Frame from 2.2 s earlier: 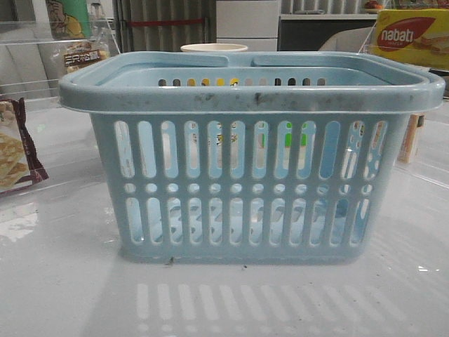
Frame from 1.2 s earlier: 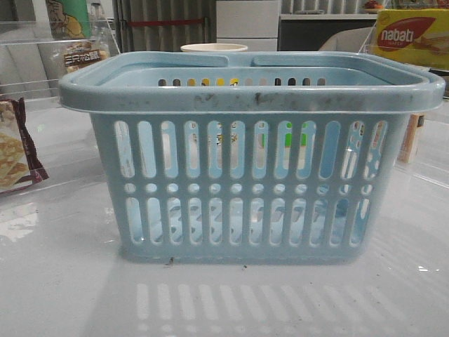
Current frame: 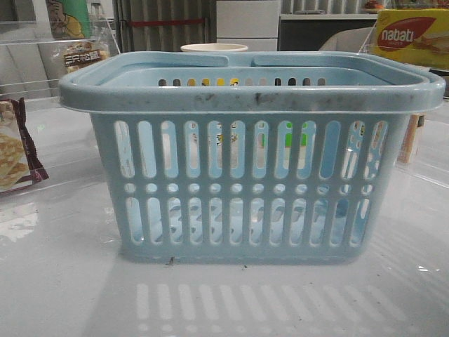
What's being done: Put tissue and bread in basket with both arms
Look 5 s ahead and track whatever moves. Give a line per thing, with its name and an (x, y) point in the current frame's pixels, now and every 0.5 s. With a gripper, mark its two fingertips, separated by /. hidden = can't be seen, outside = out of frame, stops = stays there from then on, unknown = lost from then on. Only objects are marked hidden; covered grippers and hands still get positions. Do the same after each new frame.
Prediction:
black and white tissue pack: hidden hidden hidden hidden hidden hidden hidden hidden hidden (349, 50) (283, 169)

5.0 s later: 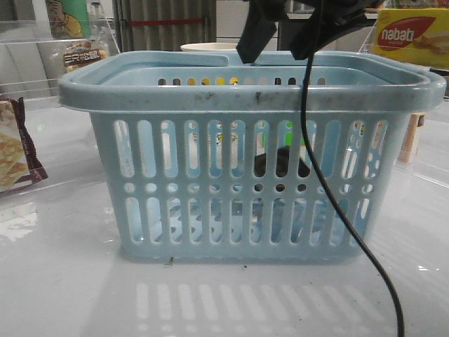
black and white tissue pack: (282, 171) (326, 188) stops
bread in clear wrapper: (84, 59) (84, 59) (84, 59) (84, 59) (84, 59) (84, 59) (84, 59) (84, 59) (84, 58) hidden (254, 22)
left gripper: outside outside outside outside outside outside (21, 40)/(78, 48) (51, 60)/(88, 61) (73, 60)/(84, 53) outside outside

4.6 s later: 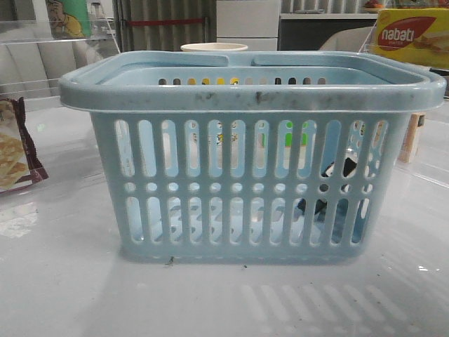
bread in clear wrapper: hidden (254, 22) (233, 127) (222, 171) stops

